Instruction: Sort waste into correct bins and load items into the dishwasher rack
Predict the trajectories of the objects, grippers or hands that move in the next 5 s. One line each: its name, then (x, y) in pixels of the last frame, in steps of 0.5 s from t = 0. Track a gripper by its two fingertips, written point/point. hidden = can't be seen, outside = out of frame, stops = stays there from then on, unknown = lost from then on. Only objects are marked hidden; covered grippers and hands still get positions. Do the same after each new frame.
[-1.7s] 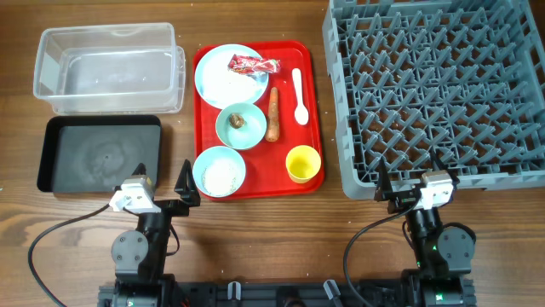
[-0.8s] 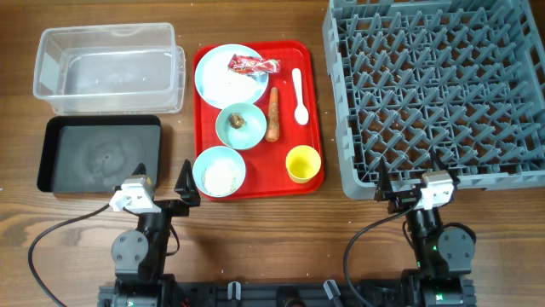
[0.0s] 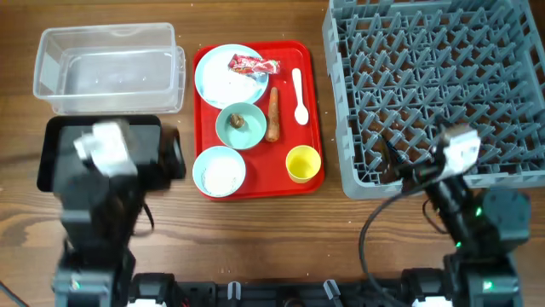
white crumpled napkin: (227, 83) (231, 83) (234, 84) (237, 84) (174, 37) (119, 69) (111, 78) (113, 76) stops
red wrapper: (254, 65) (255, 65) (257, 65) (258, 67) (253, 72) (252, 72) (251, 74) (250, 76) (247, 79) (191, 84) (137, 88)
robot's left gripper: (126, 137)/(176, 134) (166, 86)/(208, 75) (207, 79)/(241, 62) (229, 78)/(230, 78) (165, 12)/(165, 12) (102, 65)/(116, 52) (136, 62)/(159, 43) (231, 72)/(262, 60) (242, 80)/(242, 80) (131, 39)/(136, 34) (154, 71)/(194, 52)
robot's right gripper: (382, 135)/(434, 116) (363, 110)/(404, 100) (361, 119)/(401, 111) stops

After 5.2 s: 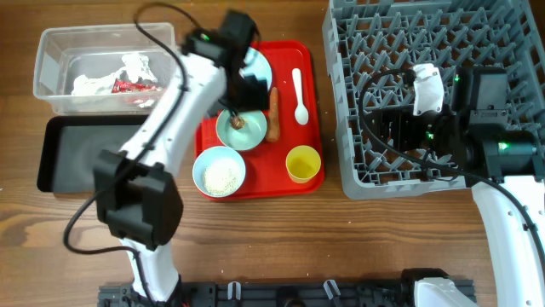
green bowl: (241, 127) (235, 130) (236, 120) (158, 128) (103, 131) (128, 112) (176, 110) (221, 122) (218, 125) stops
brown food scrap: (237, 122) (231, 135) hidden (107, 149) (92, 170) (93, 180) (100, 178) stops
light blue bowl: (219, 171) (216, 177) (218, 177) (221, 174) (221, 174) (221, 174) (221, 174) (221, 174) (221, 174) (219, 176) (199, 168)
robot's left gripper: (218, 111)/(260, 106) (247, 143)/(257, 145) (266, 121)/(266, 121) (159, 105)/(159, 105) (93, 123)/(93, 123) (98, 113)/(98, 113) (238, 92)/(238, 92) (221, 122)/(255, 125) (236, 178)/(265, 177) (244, 178)/(244, 178) (218, 153)/(218, 153)

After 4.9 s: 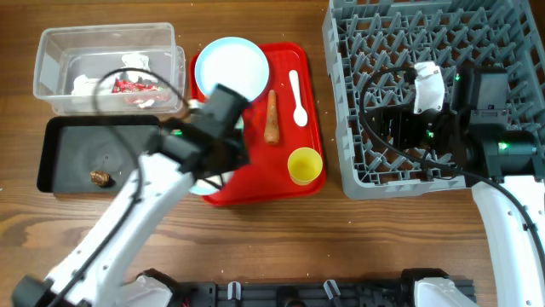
light blue bowl: (208, 171) (143, 148) (110, 125) (106, 117) (114, 121) (194, 142) (231, 165) (232, 176) stops
white rice: hidden (119, 152) (114, 159) (111, 162) stops
carrot: (272, 118) (272, 118) (272, 118) (272, 118) (272, 118) (272, 118) (272, 118) (272, 118) (272, 118) (269, 117) (221, 101)
robot's left gripper: (234, 157)/(234, 157) (124, 127)/(124, 127) (96, 113)/(96, 113) (90, 106)/(90, 106) (102, 119)/(102, 119) (218, 114)/(218, 114) (256, 173)/(256, 173) (244, 170)/(267, 173) (248, 106)/(283, 103) (258, 121)/(285, 121) (274, 126)/(279, 126)
robot's right gripper: (362, 118)/(402, 111) (362, 118)/(402, 111) (362, 118)/(402, 111) (362, 118)/(402, 111) (362, 119)/(401, 112) (362, 119)/(402, 112) (362, 119)/(402, 112) (362, 119)/(402, 112) (352, 116)/(385, 115) (351, 122)/(385, 121) (351, 121)/(385, 120)

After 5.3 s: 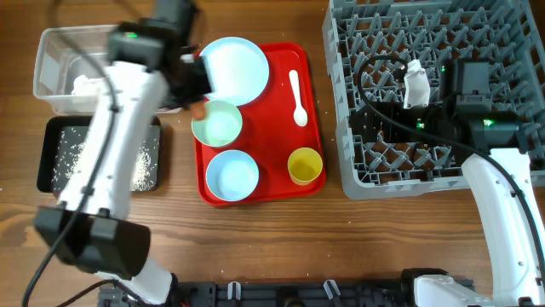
green bowl: (216, 124) (216, 124) (216, 124) (216, 124) (216, 124) (219, 124) hidden hidden (375, 27) (358, 49) (355, 47)
carrot: (196, 92) (158, 126) (120, 159) stops
robot's left gripper: (197, 96)/(203, 94) (120, 158)/(123, 153) (124, 176)/(133, 152) (105, 155)/(122, 117) (96, 170)/(126, 133) (103, 172)/(132, 135) stops
robot's right gripper: (351, 119)/(386, 118) (352, 119)/(388, 118) (352, 117)/(388, 116) (353, 114)/(388, 112) (235, 118)/(264, 110) (241, 122)/(246, 121) (286, 75)/(286, 75) outside (359, 21)/(375, 10) (316, 43)/(346, 20) (260, 121)/(297, 109)

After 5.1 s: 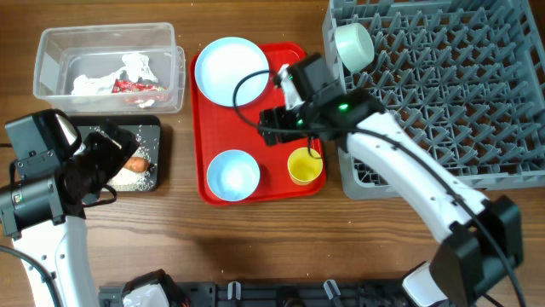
light blue bowl: (233, 176) (236, 164) (271, 138) (354, 91) (397, 66) (378, 82) (364, 97) stops
robot's left gripper: (103, 172)/(132, 135) (103, 172)/(132, 135) (103, 172)/(132, 135) (103, 172)/(132, 135) (103, 172)/(132, 135) (103, 172)/(132, 135) (103, 172)/(132, 135) (103, 172)/(132, 135) (106, 161)/(135, 126) (255, 150)/(292, 151) (264, 156)/(296, 160)
robot's right gripper: (259, 130)/(291, 121) (254, 166)/(255, 166) (313, 109)/(314, 109) (424, 75)/(424, 75) (405, 59)/(405, 59) (358, 78)/(369, 62) (311, 85)/(342, 60) (288, 131)/(311, 120) (339, 117)/(383, 108) (384, 103)/(430, 106) (382, 106)/(428, 109)

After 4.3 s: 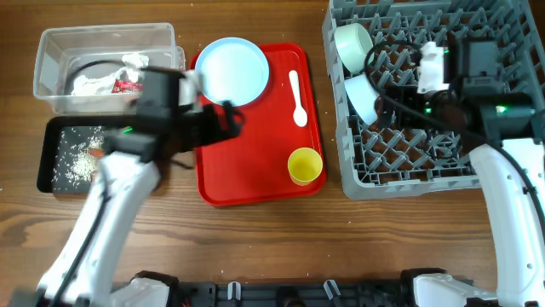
yellow cup: (305, 166) (304, 165) (303, 164) (300, 162) (286, 138) (278, 106) (278, 107) (277, 104) (354, 102) (415, 138) (418, 153)
robot's left gripper: (210, 130)/(247, 120) (262, 152)/(300, 157) (273, 155)/(292, 158) (279, 154)/(288, 155) (280, 160)/(280, 160) (267, 107)/(267, 107) (266, 107)/(266, 107) (265, 105)/(264, 105) (258, 101)/(265, 98) (221, 128)/(246, 121) (217, 130)/(246, 123)
robot's right gripper: (378, 104)/(424, 105) (382, 106)/(428, 109) (382, 108)/(428, 111) (382, 109)/(428, 112) (379, 106)/(424, 109) (316, 92)/(337, 72) (283, 116)/(291, 94) (286, 117)/(292, 100) (352, 101)/(371, 101) (421, 137)/(450, 146) (400, 146)/(429, 154)

